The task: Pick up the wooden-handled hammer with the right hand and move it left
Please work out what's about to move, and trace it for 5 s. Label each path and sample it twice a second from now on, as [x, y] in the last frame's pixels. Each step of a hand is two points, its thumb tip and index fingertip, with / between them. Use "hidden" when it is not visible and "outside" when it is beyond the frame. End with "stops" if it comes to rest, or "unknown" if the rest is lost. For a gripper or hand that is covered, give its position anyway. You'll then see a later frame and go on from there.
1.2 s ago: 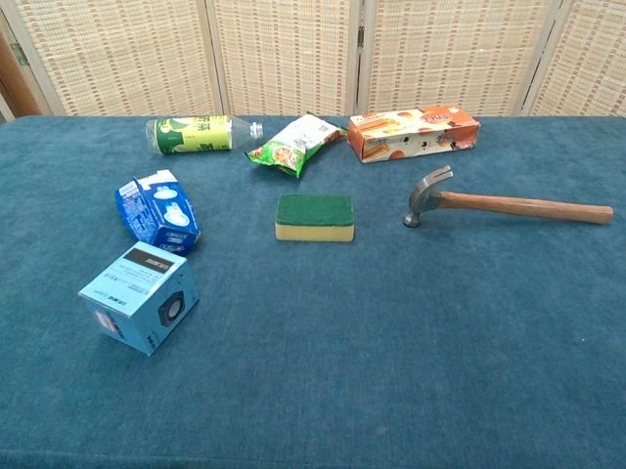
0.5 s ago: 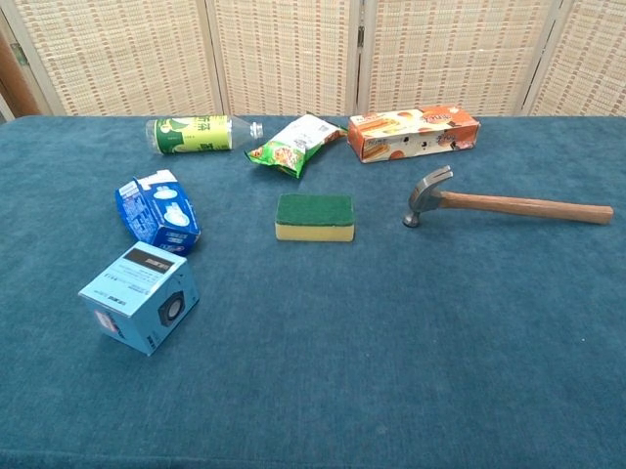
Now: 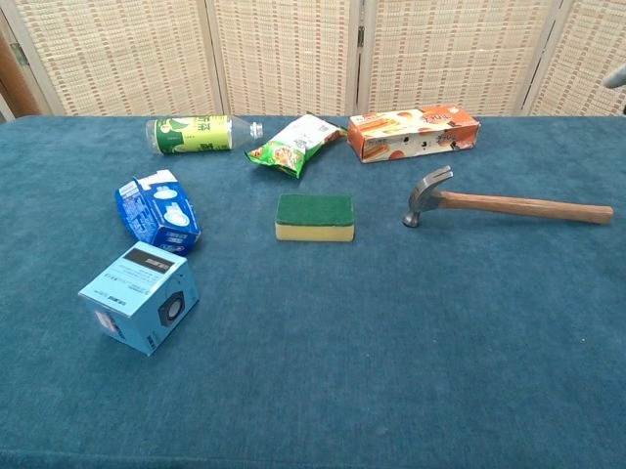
wooden-handled claw hammer: [497, 203] [497, 203] [497, 203] [497, 203] [497, 203] [496, 203] [496, 203] [497, 201] [492, 193] [489, 181] [477, 166]
five-fingered robot hand: [624, 130]/[605, 84] [547, 161]/[518, 126] [488, 184]/[463, 152] [469, 209]/[446, 175] [468, 216]/[447, 188] [467, 215]/[451, 191] [466, 212]/[455, 191] [467, 207]/[457, 191] [467, 203]/[457, 194] [470, 193]/[459, 193] [458, 176]/[445, 181]

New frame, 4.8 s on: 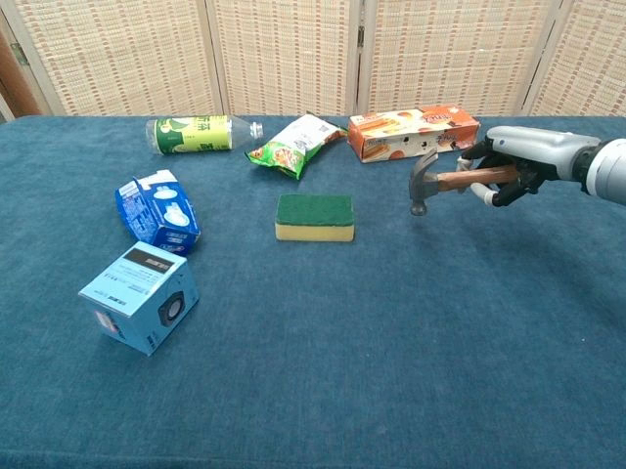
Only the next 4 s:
wooden-handled claw hammer: [491, 175] [456, 152] [413, 157] [400, 174] [403, 152] [405, 169] [459, 146] [468, 171] [476, 216]
five-fingered robot hand: [472, 187]/[461, 190] [435, 161]/[422, 167] [391, 165]/[379, 171] [380, 184]/[370, 189] [382, 160]/[370, 164] [383, 179]/[373, 183] [435, 152]/[424, 155] [444, 180]/[431, 180] [535, 151]/[516, 99]

